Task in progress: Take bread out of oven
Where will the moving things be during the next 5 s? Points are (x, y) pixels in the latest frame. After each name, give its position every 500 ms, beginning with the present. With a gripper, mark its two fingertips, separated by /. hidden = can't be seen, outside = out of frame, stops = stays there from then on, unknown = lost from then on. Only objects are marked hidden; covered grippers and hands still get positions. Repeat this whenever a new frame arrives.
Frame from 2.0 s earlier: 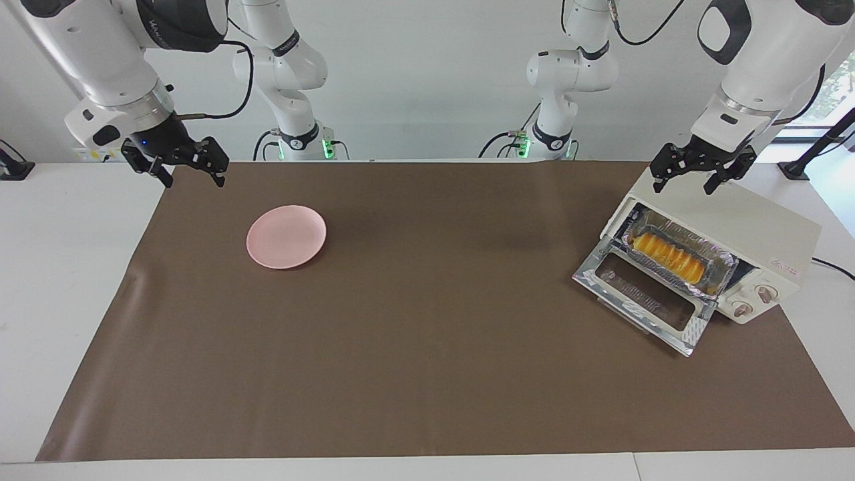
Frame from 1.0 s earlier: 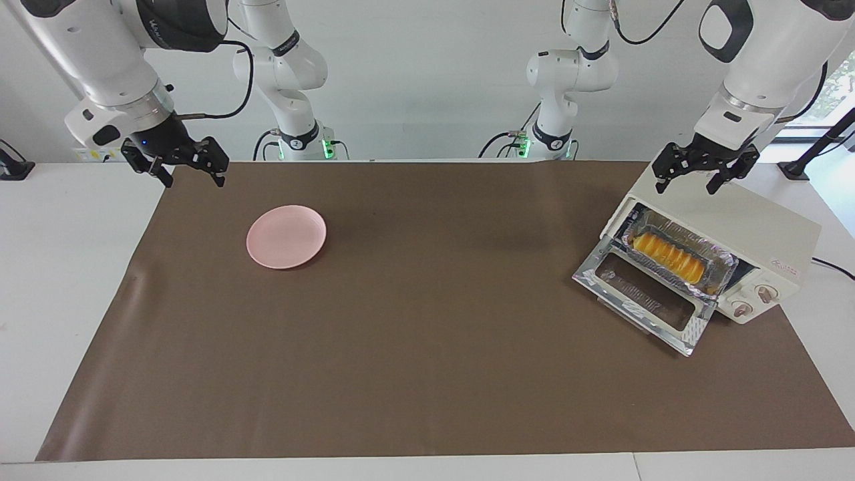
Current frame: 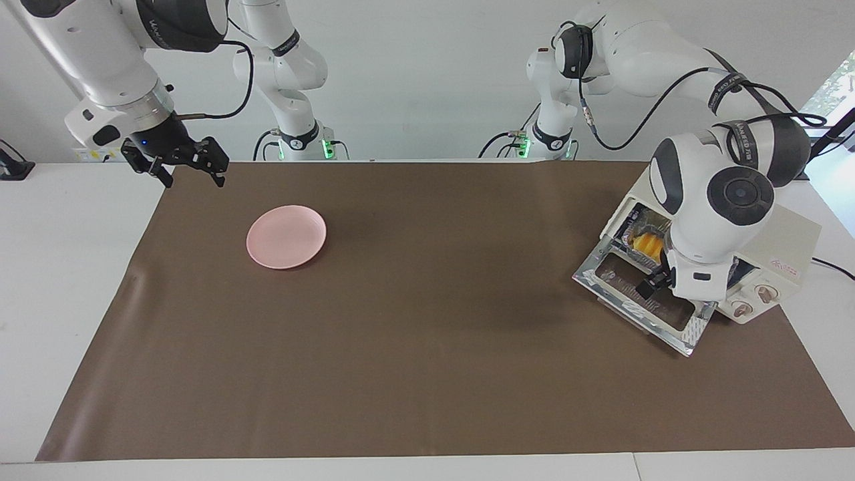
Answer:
ridged yellow bread: (668, 258) (668, 258) (668, 258) (666, 260) (663, 266) (656, 272) (610, 277) (513, 279) (455, 280) (440, 282) (432, 283)
foil tray: (675, 255) (675, 255) (675, 255) (674, 257) (672, 261) (666, 268) (622, 274) (526, 273) (466, 276) (447, 280) (438, 280)
robot's left gripper: (651, 291)/(686, 265) (664, 297)/(686, 265) (651, 295)/(672, 264) (641, 295)/(660, 264) (640, 293)/(654, 272) (648, 285)/(649, 285) (592, 292)/(592, 291) (482, 275)/(483, 275) (429, 272)/(430, 272) (415, 271)/(416, 271) (401, 271)/(419, 273)

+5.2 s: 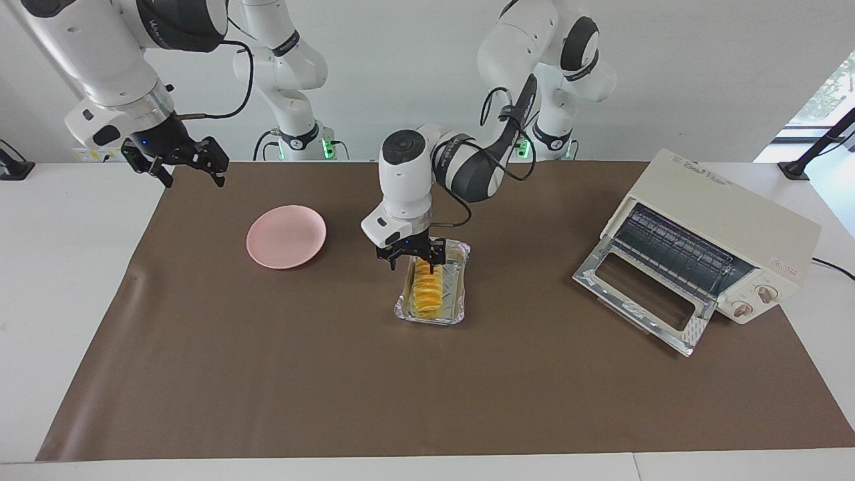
robot's left gripper: (395, 268)/(429, 271) (458, 263)/(502, 260) (606, 235)/(650, 225) (671, 178)/(714, 172) (650, 164)/(695, 160) (647, 165)/(692, 162) (653, 183)/(697, 180) (643, 199)/(685, 196) stops
robot's right gripper: (171, 184)/(220, 183) (171, 182)/(220, 182) (219, 197)/(266, 193) (283, 213)/(325, 210) (359, 249)/(397, 247) (382, 266)/(419, 267) (390, 264)/(425, 268) (386, 266)/(419, 273) (386, 270)/(415, 276) (394, 275)/(406, 278) (399, 277)/(400, 277)

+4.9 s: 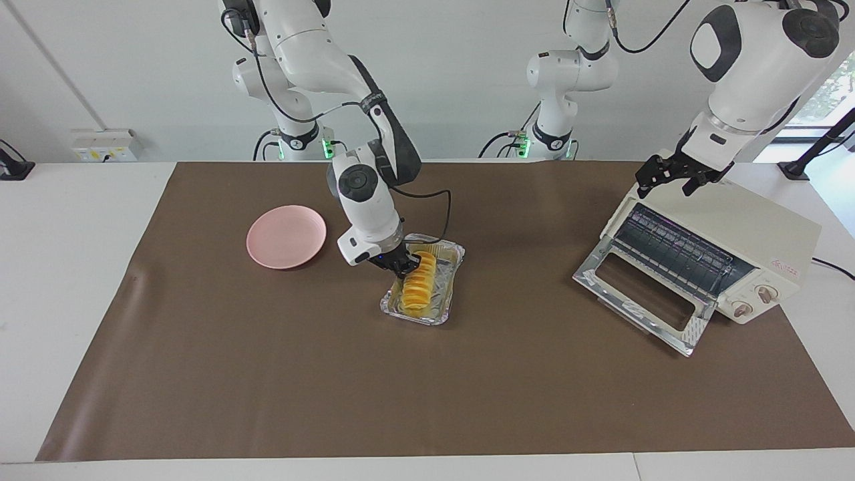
ridged yellow bread: (418, 282) (384, 293) (319, 305) (294, 310) (272, 310) (270, 314) (270, 314) (270, 314) (274, 314) (276, 299) (269, 239)
foil tray: (423, 279) (388, 292) (322, 303) (297, 307) (274, 309) (271, 311) (271, 311) (271, 311) (276, 310) stops
robot's right gripper: (400, 276)/(401, 276) (362, 289)/(363, 289) (295, 304)/(295, 304) (271, 309)/(272, 309) (248, 311)/(249, 311) (241, 312)/(256, 309) (244, 312)/(283, 305) (254, 314)/(292, 306) (263, 314)/(286, 309) (271, 297)/(276, 296) (255, 220)/(258, 219)

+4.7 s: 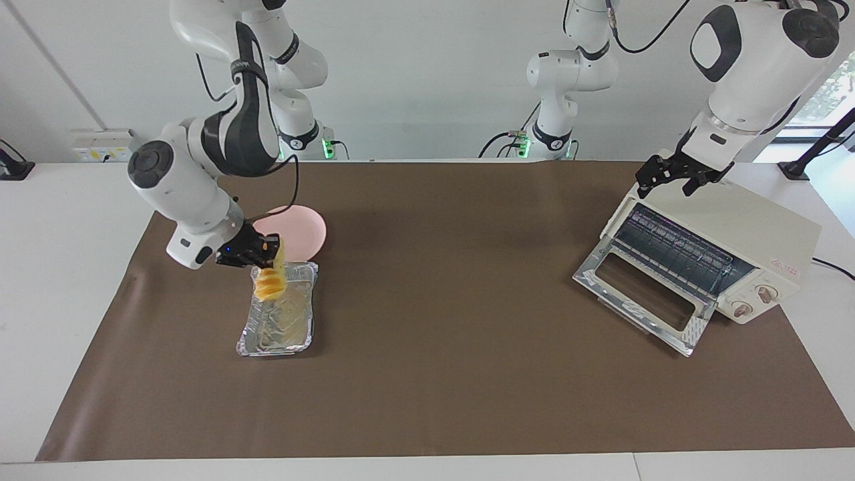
ridged yellow bread: (271, 271) (268, 217) (275, 219) (283, 226) (287, 233) (292, 235) (300, 234) stops
robot's right gripper: (266, 267)/(269, 266) (261, 210)/(264, 209) (273, 216)/(276, 215) (277, 224)/(280, 224) (284, 230)/(287, 230) (286, 231)/(289, 230) (286, 231)/(307, 226) (271, 230)/(306, 223) (225, 204)/(269, 196) (203, 187)/(252, 180) (197, 198)/(246, 192)

